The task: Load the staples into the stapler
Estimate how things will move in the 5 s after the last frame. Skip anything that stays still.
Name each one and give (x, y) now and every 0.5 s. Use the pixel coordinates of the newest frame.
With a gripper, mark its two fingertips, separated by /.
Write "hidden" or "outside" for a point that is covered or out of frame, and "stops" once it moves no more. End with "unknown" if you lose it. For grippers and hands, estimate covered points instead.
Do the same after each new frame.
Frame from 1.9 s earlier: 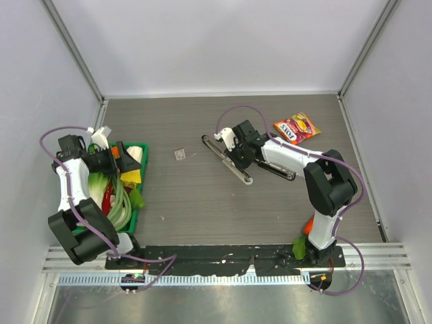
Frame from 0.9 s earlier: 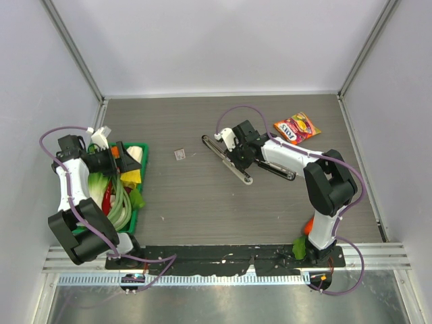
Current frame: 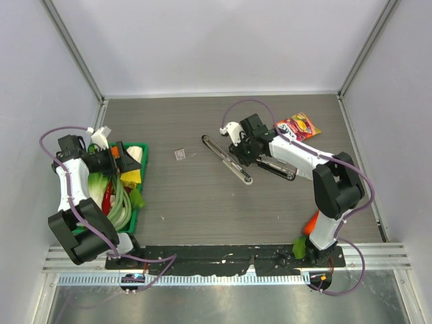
robot's right gripper: (241, 163)/(244, 159) (238, 170)/(241, 166) (238, 172)/(241, 168) (239, 171)/(241, 167) (237, 174)/(240, 170) (238, 171)/(242, 167) (238, 173)/(242, 168) (237, 176)/(241, 171) (244, 153)/(258, 139) (256, 151)/(273, 138) (251, 143)/(267, 127)

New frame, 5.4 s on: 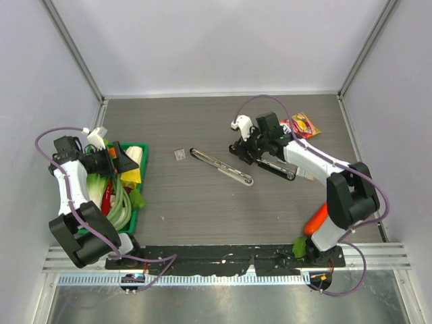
robot's right gripper: (240, 158)/(249, 146) (238, 172)/(243, 163) (237, 172)/(240, 166) (237, 172)/(237, 170) (237, 168)/(238, 168) (237, 171)/(239, 168) (236, 175)/(237, 172) (238, 172)/(238, 171) (238, 174)/(240, 170) (240, 173)/(242, 170) (242, 173)/(242, 171)

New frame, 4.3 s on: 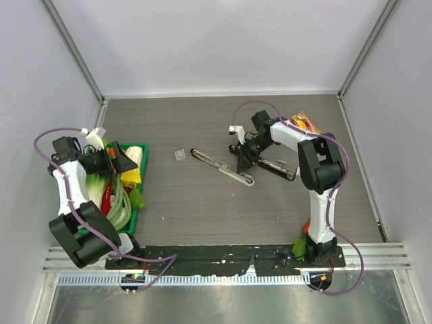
robot's right gripper: (238, 172)/(240, 169) (241, 174)/(241, 173) (245, 162)/(247, 161) (247, 169)/(249, 167) (243, 170)/(245, 168) (241, 171)/(242, 169) (240, 172)/(241, 170) (239, 173)/(240, 171) stops

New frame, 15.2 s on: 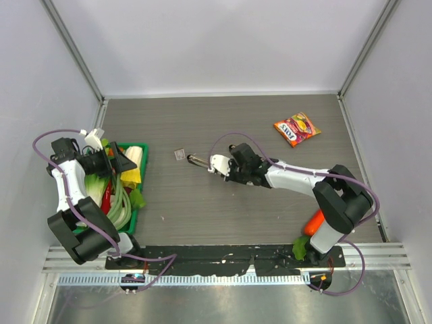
robot's right gripper: (234, 176)/(235, 173) (241, 170)/(242, 168) (241, 170)/(242, 168) (243, 168)/(243, 166) (243, 173)/(244, 171) stops

